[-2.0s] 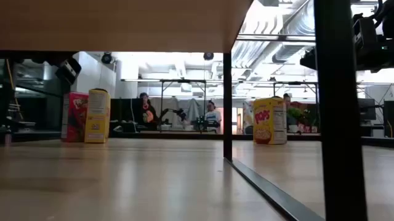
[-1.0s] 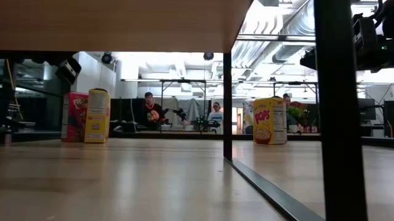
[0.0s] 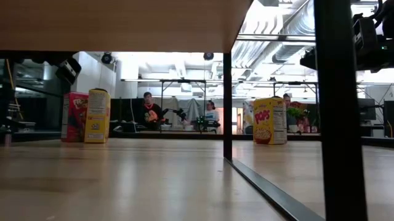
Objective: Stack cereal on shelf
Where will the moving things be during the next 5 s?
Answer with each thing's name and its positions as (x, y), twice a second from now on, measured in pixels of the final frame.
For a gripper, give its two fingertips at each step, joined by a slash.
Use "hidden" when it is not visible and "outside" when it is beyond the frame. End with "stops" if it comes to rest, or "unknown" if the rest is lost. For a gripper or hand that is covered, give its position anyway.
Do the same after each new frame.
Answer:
yellow Corn Pops cereal box: (97, 116) (97, 116) (97, 116) (97, 116) (97, 116) (97, 116) (98, 114) (103, 104) (107, 94) (110, 88) hidden
robot's left gripper: (93, 28)/(93, 28) (94, 19)/(94, 19) (108, 7)/(107, 1) (120, 27)/(130, 11) (98, 57)/(115, 49) (98, 73)/(118, 69) (87, 79)/(108, 78) (96, 90)/(117, 89) (99, 92)/(110, 93) (116, 6)/outside outside

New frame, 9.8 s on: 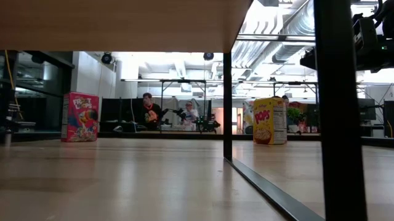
yellow Corn Pops cereal box: (270, 121) (270, 121) (270, 121) (270, 121) (270, 121) (270, 121) (269, 120) (268, 116) (258, 99) hidden hidden
robot's right gripper: (300, 62)/(300, 62) (312, 21)/(312, 21) (280, 24)/(281, 29) (265, 35)/(278, 48) (262, 46)/(277, 58) (261, 87)/(278, 91) (258, 105)/(274, 105) (263, 115)/(274, 114) (261, 94)/(267, 96) (220, 34)/(223, 41) outside

